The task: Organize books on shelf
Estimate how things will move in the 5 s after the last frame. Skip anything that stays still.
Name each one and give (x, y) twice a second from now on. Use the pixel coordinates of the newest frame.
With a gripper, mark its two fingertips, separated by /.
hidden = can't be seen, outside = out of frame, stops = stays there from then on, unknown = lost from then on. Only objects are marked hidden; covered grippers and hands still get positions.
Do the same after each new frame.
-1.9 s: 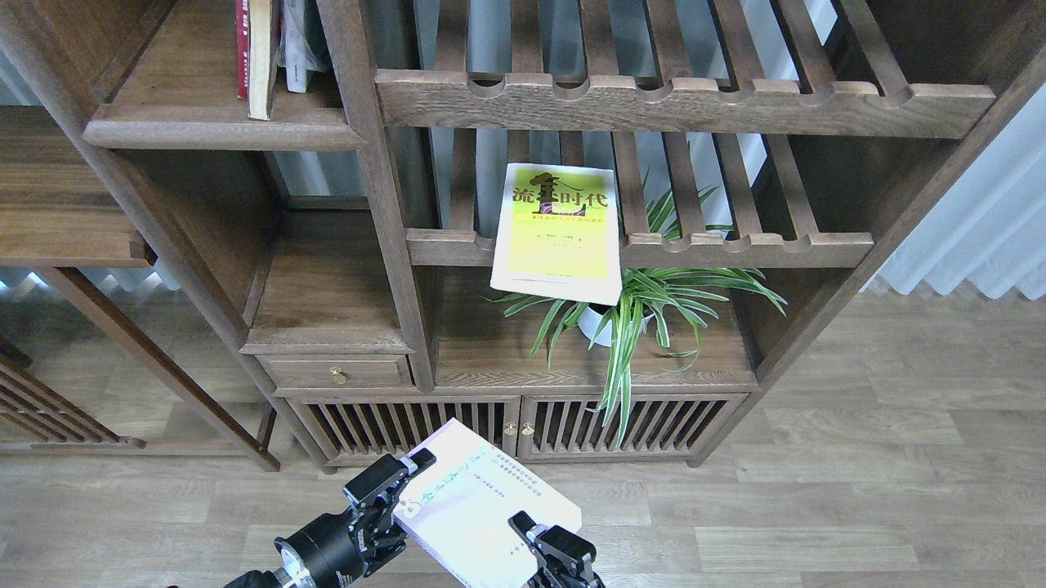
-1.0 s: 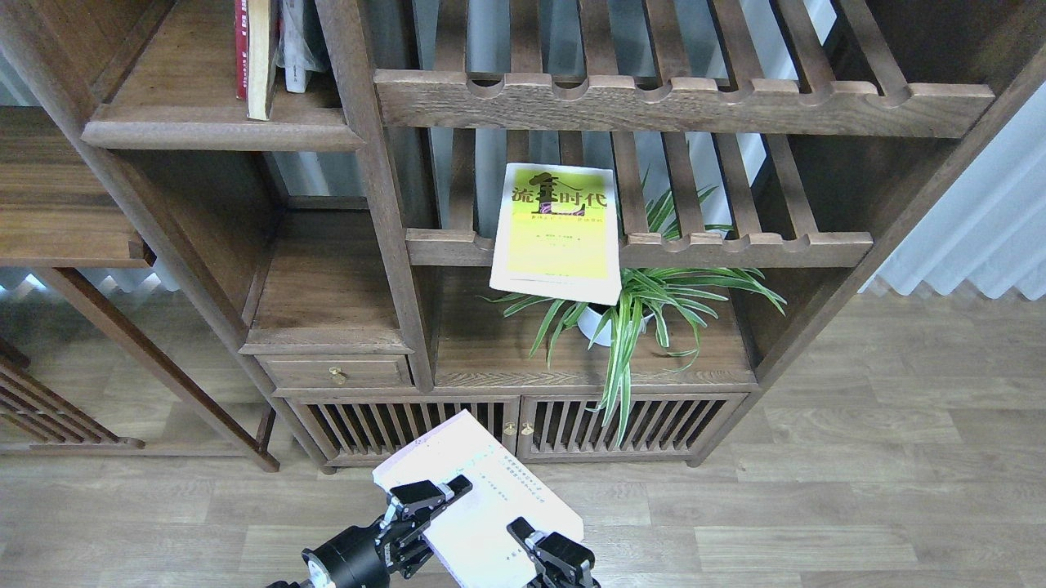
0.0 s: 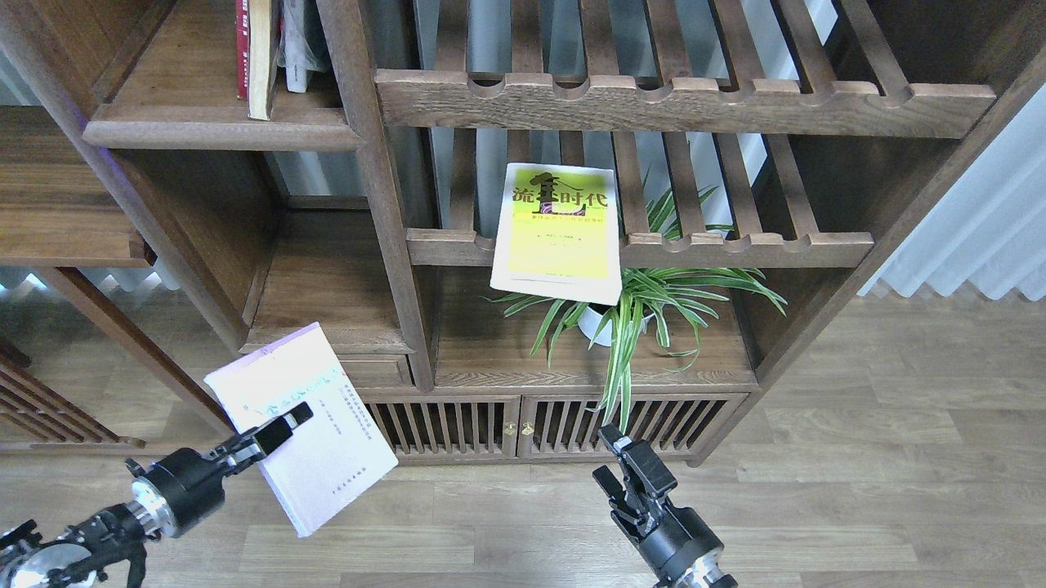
white and lavender book: (301, 428) (273, 347) (92, 287) (62, 165) (56, 108) (129, 50) (188, 4) (197, 4) (203, 7) (221, 16) (239, 19)
red book with cream pages: (257, 46) (257, 46) (257, 46) (257, 46) (257, 46) (257, 46) (257, 46) (257, 46) (257, 46) (266, 45) (286, 44)
robot's left gripper: (291, 390)/(291, 390) (272, 330)/(272, 330) (88, 273)/(88, 273) (50, 147)/(50, 147) outside outside outside outside outside outside outside
robot's right gripper: (631, 434)/(576, 464) (640, 417)/(586, 446) (658, 390)/(602, 415) (662, 344)/(606, 370) (662, 339)/(606, 366) (663, 347)/(606, 373) (671, 340)/(614, 367) (661, 341)/(605, 367) stops

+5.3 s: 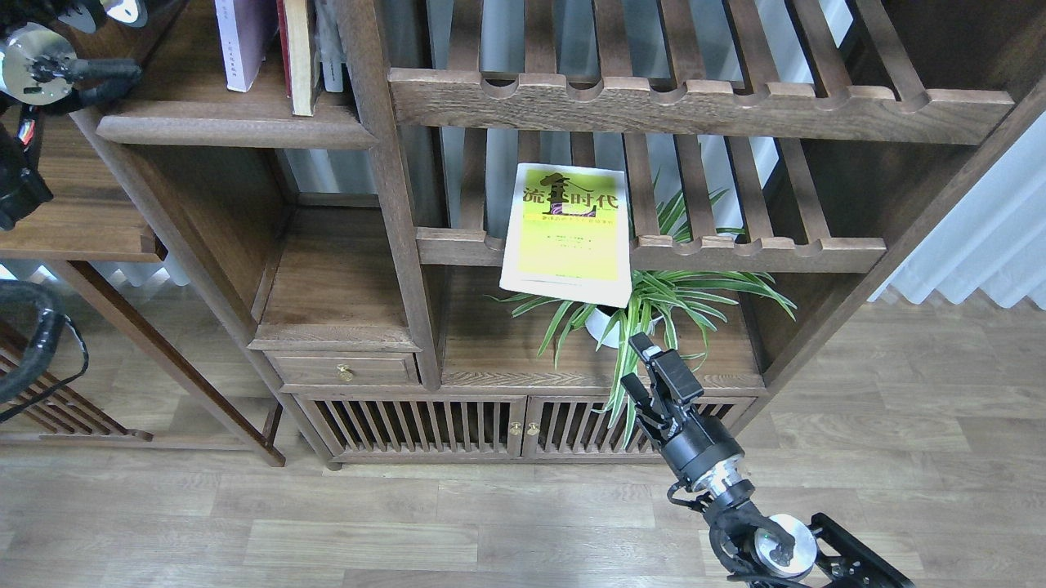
red book with cream pages: (296, 44) (281, 44) stops
robot's left gripper: outside outside outside outside outside (142, 3)/(205, 70) (163, 185)/(219, 238) (164, 324)/(217, 370) (161, 352)/(215, 396) (149, 346)/(206, 390) (143, 342)/(201, 386)
robot's right gripper: (659, 345)/(602, 371) (660, 344)/(602, 369) (659, 341)/(602, 367) (647, 332)/(589, 360) (636, 325)/(577, 352) (593, 350)/(534, 378) (622, 325)/(562, 346) (597, 311)/(538, 337) (592, 281)/(535, 311) (599, 272)/(549, 298) (589, 277)/(572, 284)

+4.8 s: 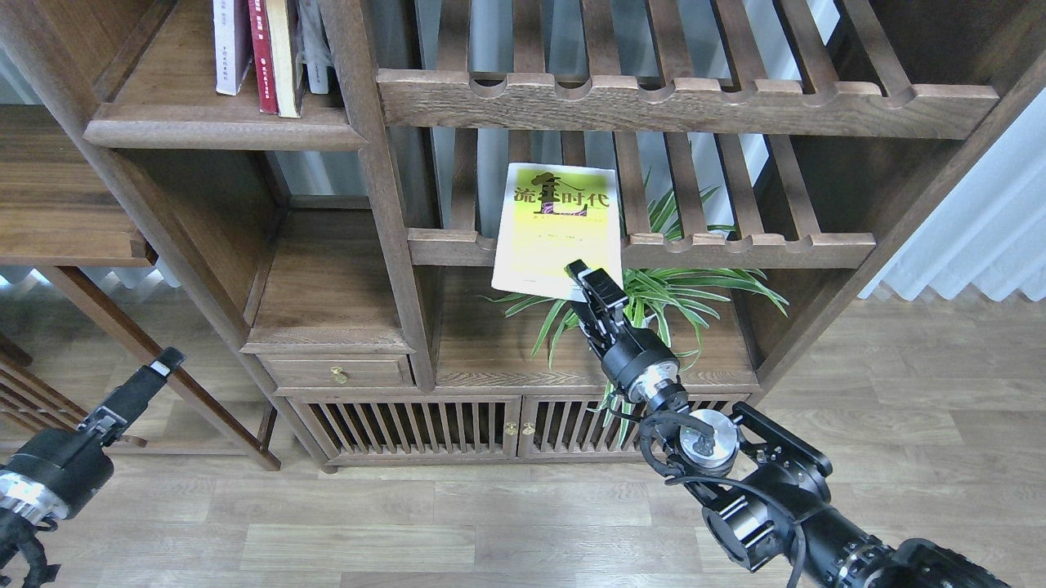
yellow book: (559, 232) (544, 228) (524, 229) (520, 279) (516, 343) (498, 399) (458, 430) (411, 469) (394, 477) (394, 491) (381, 494)
robot's left gripper: (144, 342)/(202, 387) (143, 342)/(201, 386) (146, 353)/(209, 394) (184, 376)/(247, 417) (257, 386)/(316, 425) (296, 385)/(357, 414) (297, 354)/(355, 382) (316, 377)/(365, 419) (338, 413)/(379, 458) (387, 484)/(390, 489) (372, 494)/(373, 495)
robot's right gripper: (593, 277)/(562, 291) (574, 273)/(571, 274) (538, 274)/(534, 275) (545, 328)/(542, 329) (553, 402)/(549, 403) (521, 443)/(517, 445) (497, 461)/(494, 463) (452, 486)/(449, 491) (433, 504)/(429, 509) (430, 519)/(426, 525) (433, 522)/(427, 531)

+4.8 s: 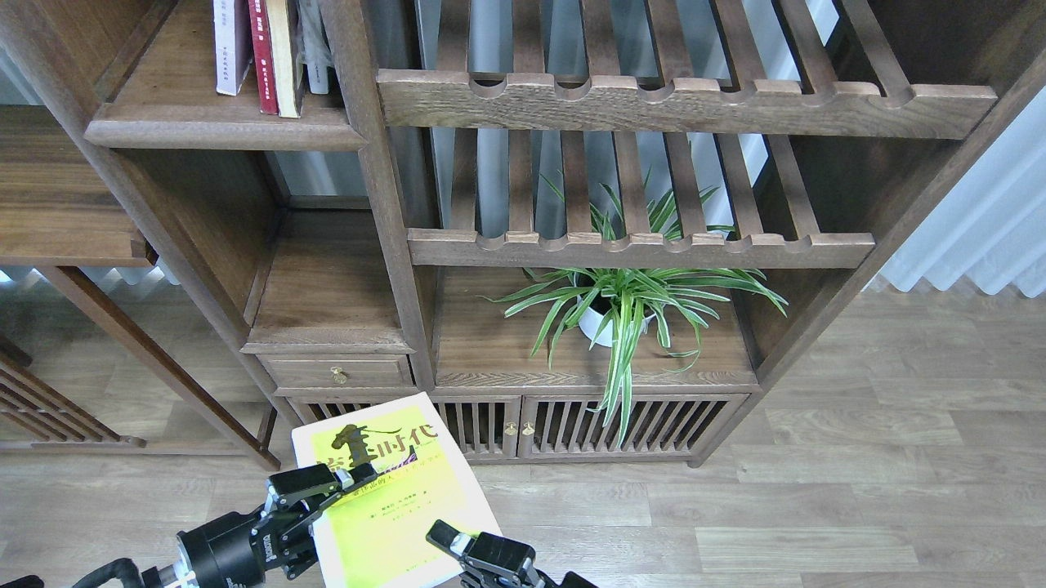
yellow book: (394, 497) (359, 490) (315, 481) (189, 394) (85, 262) (19, 154) (49, 54) (83, 7) (109, 3) (163, 2) (199, 3)
robot's left gripper: (386, 489)/(387, 491) (357, 496)/(357, 497) (318, 475)/(318, 476) (191, 382)/(193, 384) (73, 249)/(75, 252) outside outside outside outside outside outside
robot's right gripper: (430, 528)/(424, 536) (443, 509)/(436, 519) (529, 445)/(482, 501) (581, 441)/(533, 490) (575, 443)/(527, 491) (575, 449)/(526, 496) (558, 440)/(508, 488) (557, 441)/(507, 488) (556, 442)/(505, 489) (566, 429)/(515, 474) (567, 432)/(515, 477)

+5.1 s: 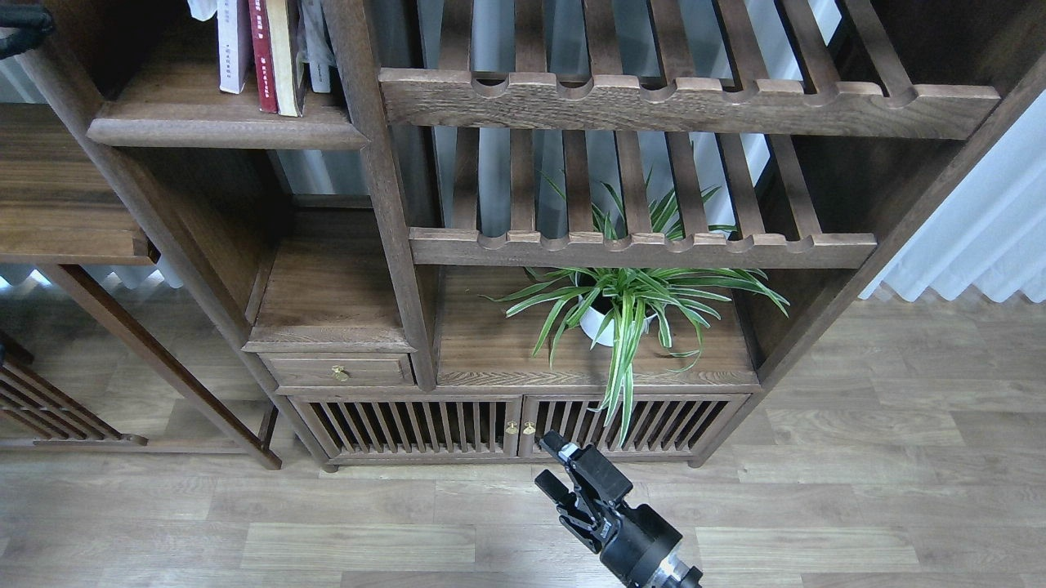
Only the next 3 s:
white and lavender book: (232, 31) (240, 31) (257, 29) (279, 31) (255, 47) (247, 52) (247, 52)
yellow book: (201, 3) (213, 7) (229, 12) (244, 22) (214, 28) (204, 29) (204, 29)
red book with cream pages: (273, 46) (280, 46) (294, 44) (312, 44) (292, 48) stops
robot's left gripper: outside outside outside outside outside outside outside/(203, 78)
robot's right gripper: (567, 432)/(515, 477) (566, 435)/(514, 480) (566, 440)/(514, 485) (566, 439)/(514, 484) (568, 428)/(515, 472) (562, 413)/(507, 458) (572, 396)/(515, 446)

